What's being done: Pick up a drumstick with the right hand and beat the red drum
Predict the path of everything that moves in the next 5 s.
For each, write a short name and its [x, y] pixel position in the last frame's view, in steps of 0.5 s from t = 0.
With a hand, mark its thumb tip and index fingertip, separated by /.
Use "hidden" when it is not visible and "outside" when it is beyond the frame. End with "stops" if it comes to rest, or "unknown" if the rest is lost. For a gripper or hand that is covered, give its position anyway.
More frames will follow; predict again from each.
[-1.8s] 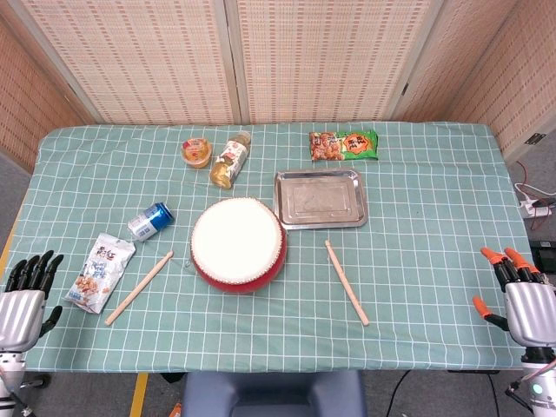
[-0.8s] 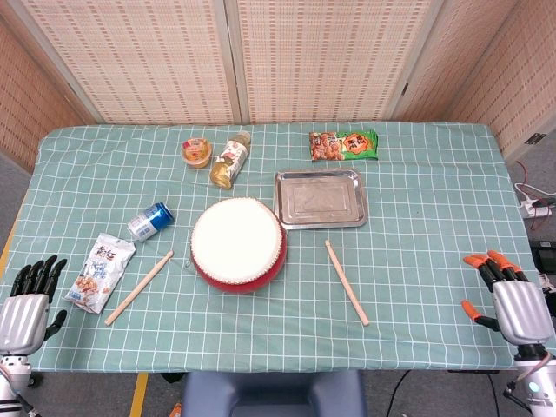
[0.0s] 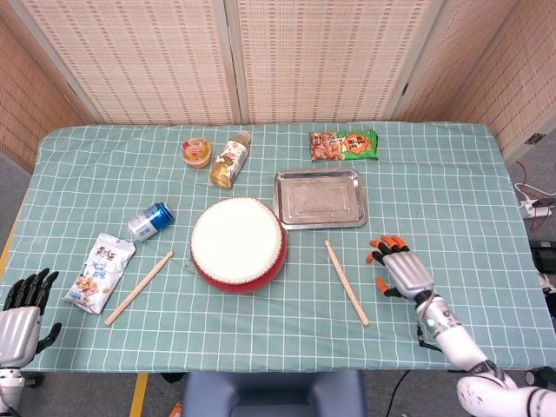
wooden drumstick: [347, 282] [347, 282] [340, 282] [335, 282] [338, 279] [342, 271] [341, 268] [341, 268] [342, 263] [344, 253] [358, 244]
left robot hand: [59, 324]/[57, 273] [61, 324]/[60, 273] [59, 325]/[58, 274] [58, 327]/[56, 276] [59, 329]/[58, 277] [58, 329]/[57, 278] [57, 331]/[55, 280] [55, 332]/[52, 281] [53, 333]/[52, 282] [57, 334]/[56, 281] [57, 336]/[56, 284]
right robot hand: [378, 279]/[367, 262] [353, 271]/[344, 255] [337, 278]/[326, 262] [330, 286]/[317, 265] [353, 287]/[340, 250] [351, 277]/[343, 246] [331, 272]/[327, 256] [323, 271]/[320, 260] [324, 265]/[322, 255] [336, 247]/[335, 238] [360, 237]/[360, 227]

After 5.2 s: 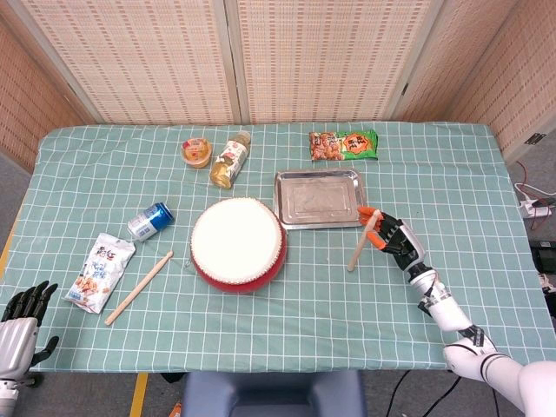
wooden drumstick: [364, 241] [371, 240] [382, 244] [395, 255] [385, 257] [360, 259] [367, 262] [371, 257] [350, 235] [313, 221] [293, 217]
right robot hand: [369, 234]/[369, 223] [377, 233]/[372, 225] [387, 244]/[373, 228] [380, 259]/[374, 248] [361, 272]/[360, 263] [347, 277]/[354, 272] [347, 274]/[367, 276] [351, 262]/[370, 273] [338, 241]/[358, 249] [308, 228]/[321, 233] [288, 222]/[299, 223]

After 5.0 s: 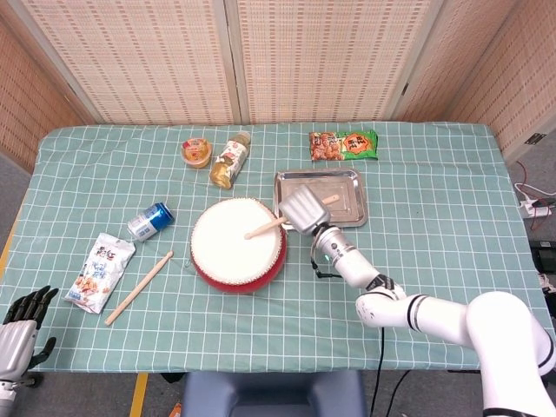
wooden drumstick: [292, 217] [296, 216] [299, 211] [301, 215] [300, 211] [299, 217] [297, 207] [300, 220] [297, 209] [299, 212] [300, 221]
right robot hand: [288, 222]/[298, 222] [292, 221]/[305, 225] [293, 217]/[307, 222] [298, 220]/[310, 224] [295, 216]/[308, 221] [296, 222]/[307, 226] [292, 212]/[307, 218] [298, 224]/[308, 228] [292, 214]/[307, 220] [294, 218]/[307, 223] [297, 226]/[308, 229]

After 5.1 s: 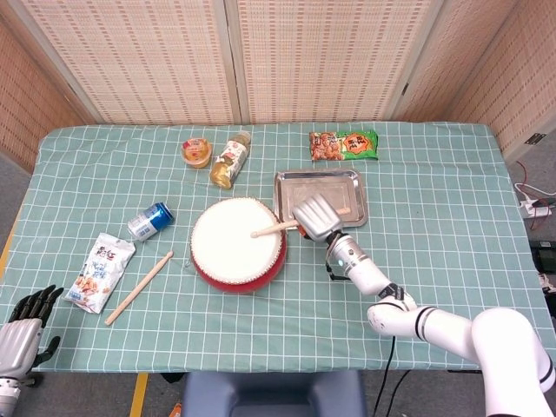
wooden drumstick: [301, 222] [298, 215] [299, 219] [298, 213] [307, 218] [329, 203] [330, 202] [327, 204] [327, 191] [321, 170] [330, 188]
left robot hand: [58, 337]/[63, 288] [59, 336]/[63, 288] [58, 337]/[63, 288] [60, 336]/[64, 288] [60, 336]/[65, 288] [61, 336]/[66, 288] [61, 337]/[65, 288] [62, 337]/[67, 288] [62, 336]/[67, 287] [61, 334]/[65, 287] [66, 327]/[70, 278]
right robot hand: [298, 227]/[308, 230] [294, 220]/[306, 224] [297, 224]/[308, 228] [295, 218]/[308, 223] [305, 222]/[316, 227] [323, 207]/[336, 213] [326, 207]/[336, 211] [323, 210]/[329, 205] [325, 212]/[323, 189] [323, 214]/[315, 174] [348, 219]/[337, 177]

